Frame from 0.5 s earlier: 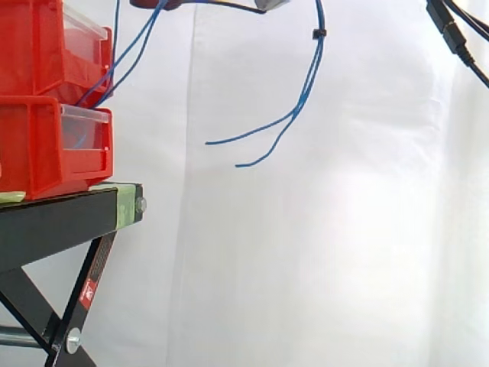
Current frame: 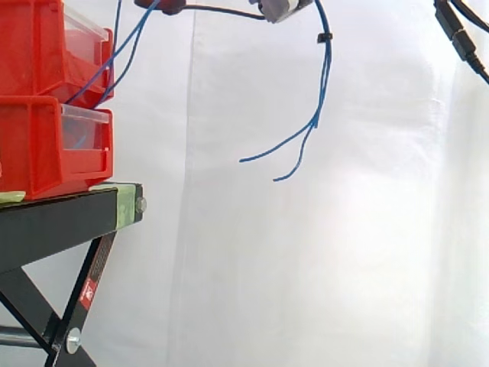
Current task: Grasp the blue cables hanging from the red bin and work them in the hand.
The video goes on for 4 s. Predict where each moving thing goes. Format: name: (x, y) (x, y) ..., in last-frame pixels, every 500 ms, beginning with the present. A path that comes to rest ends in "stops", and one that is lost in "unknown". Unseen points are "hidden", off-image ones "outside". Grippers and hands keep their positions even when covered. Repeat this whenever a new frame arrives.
blue cable bundle: (227, 69) (234, 68) (241, 67) (244, 65) (239, 63) stops

